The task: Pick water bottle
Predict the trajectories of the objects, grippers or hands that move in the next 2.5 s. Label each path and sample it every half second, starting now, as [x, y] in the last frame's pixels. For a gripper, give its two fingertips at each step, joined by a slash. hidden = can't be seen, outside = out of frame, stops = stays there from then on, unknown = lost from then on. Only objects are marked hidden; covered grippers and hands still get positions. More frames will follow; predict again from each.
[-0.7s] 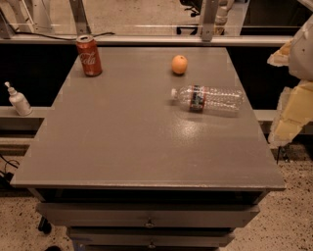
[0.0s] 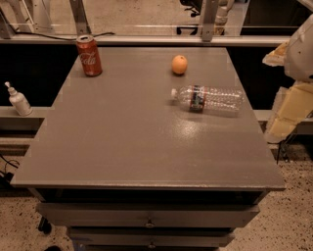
robot gripper: [270, 140]/[265, 60] [251, 133]/[249, 63] [232, 126]/[233, 65] [213, 121]/[217, 68] [199, 116]/[205, 76] [195, 108]/[201, 82]

